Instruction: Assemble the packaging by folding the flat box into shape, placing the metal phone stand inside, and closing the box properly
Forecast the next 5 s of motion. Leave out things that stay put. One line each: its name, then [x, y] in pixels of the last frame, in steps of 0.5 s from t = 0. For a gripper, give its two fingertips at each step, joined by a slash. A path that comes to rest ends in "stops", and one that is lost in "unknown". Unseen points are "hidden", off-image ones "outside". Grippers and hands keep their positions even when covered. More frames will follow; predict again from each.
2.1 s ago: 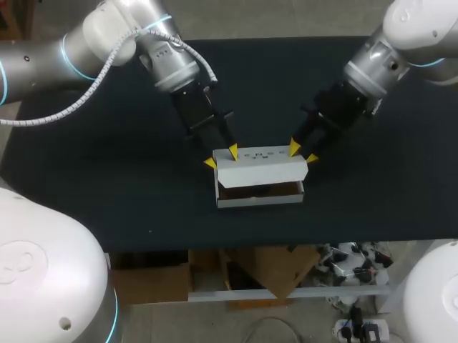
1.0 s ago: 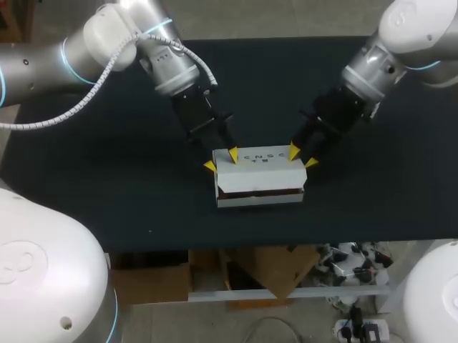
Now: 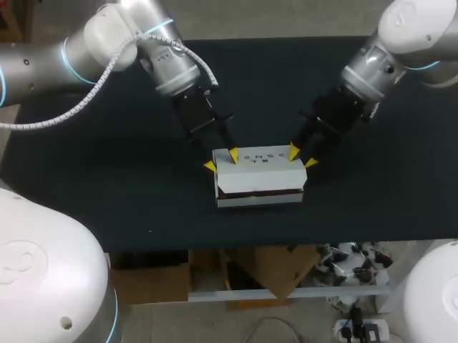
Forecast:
left gripper: [216, 173]/[236, 164] [217, 171]/[237, 163] [217, 170]/[237, 161] [216, 169]/[236, 160] [216, 168]/[236, 160] [215, 167]/[235, 159] [215, 166]/[235, 158] [216, 165]/[235, 157] [216, 166]/[235, 157] [214, 163]/[234, 155] [213, 161]/[233, 153]
right gripper: [290, 162]/[304, 168] [290, 159]/[305, 164] [290, 157]/[305, 163] [289, 155]/[305, 161] [289, 154]/[304, 160] [288, 153]/[304, 159] [288, 152]/[304, 158] [288, 151]/[304, 157] stops

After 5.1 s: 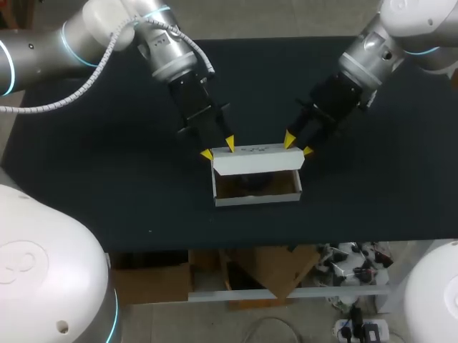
left gripper: [213, 160]/[233, 152] [213, 160]/[233, 152] [213, 161]/[233, 153] [213, 162]/[233, 154] [215, 167]/[234, 159] [216, 173]/[235, 164] [216, 173]/[237, 164] [214, 170]/[237, 160] [211, 167]/[235, 158] [207, 163]/[236, 155] [208, 158]/[242, 157]
right gripper: [285, 149]/[302, 155] [284, 149]/[301, 155] [283, 150]/[300, 155] [282, 151]/[300, 156] [282, 154]/[300, 158] [282, 157]/[300, 161] [283, 158]/[300, 163] [283, 159]/[299, 165] stops

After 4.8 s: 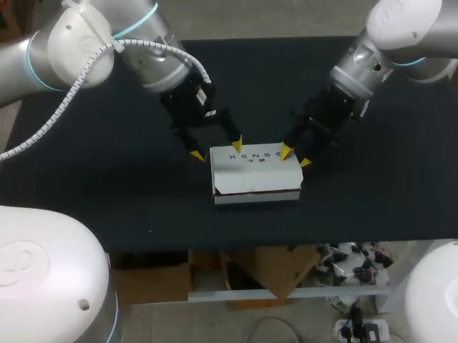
left gripper: [204, 160]/[239, 153] [213, 154]/[246, 162] [221, 156]/[249, 171] [228, 159]/[253, 179] [231, 161]/[251, 185] [234, 164]/[249, 190] [234, 168]/[246, 194] [232, 171]/[241, 192] [232, 172]/[240, 191] [231, 172]/[238, 189] [231, 170]/[238, 185]

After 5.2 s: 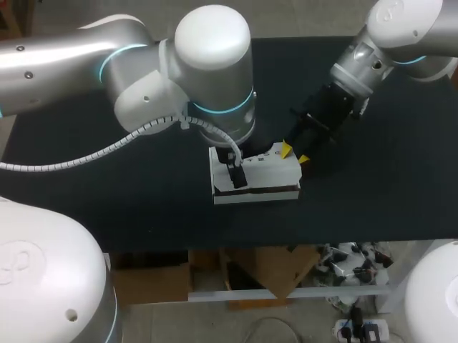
left gripper: [231, 169]/[238, 184] [233, 168]/[239, 183] [233, 166]/[238, 179] [233, 165]/[238, 178] [233, 167]/[238, 179] [233, 169]/[238, 181] [233, 172]/[238, 183] [233, 175]/[238, 186] stops
right gripper: [282, 159]/[297, 164] [282, 159]/[297, 164] [282, 159]/[297, 164] [282, 159]/[297, 164] [283, 159]/[297, 164] [284, 160]/[297, 165] [287, 161]/[299, 167] [293, 163]/[300, 167] [300, 165]/[302, 166] [298, 169]/[301, 170] [297, 174]/[299, 176]

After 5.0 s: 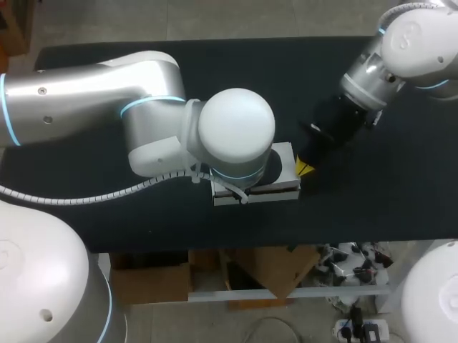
left gripper: [233, 179]/[238, 189] [233, 179]/[238, 189] [234, 181]/[238, 190] [233, 183]/[236, 190] [232, 185]/[234, 190] [231, 186]/[232, 189] [229, 187]/[230, 189] [226, 188]/[228, 190] [224, 189]/[226, 191] stops
right gripper: [297, 174]/[299, 176] [296, 179]/[298, 180] [295, 179]/[297, 181] [294, 180]/[297, 181] stops

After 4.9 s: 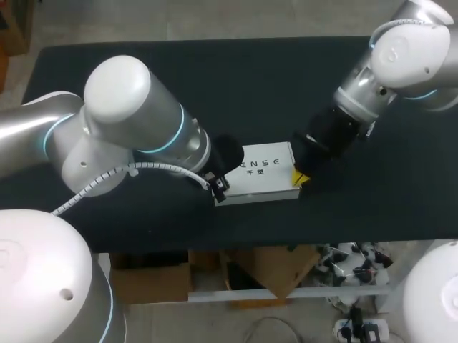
left gripper: [223, 191]/[224, 193] [221, 193]/[222, 195] [220, 194]/[222, 196] [222, 191]/[228, 198] [221, 194]/[245, 211] [223, 204]/[259, 225] [229, 213]/[268, 231] [235, 222]/[275, 236] [240, 230]/[281, 238] [240, 224]/[279, 228] [238, 217]/[276, 219]
right gripper: [292, 185]/[294, 186] [294, 183]/[296, 185] [293, 186]/[295, 187] [296, 170]/[303, 174] [323, 154]/[342, 160] [345, 146]/[366, 148] [355, 142]/[375, 136] [362, 138]/[382, 124] [368, 136]/[389, 116] stops

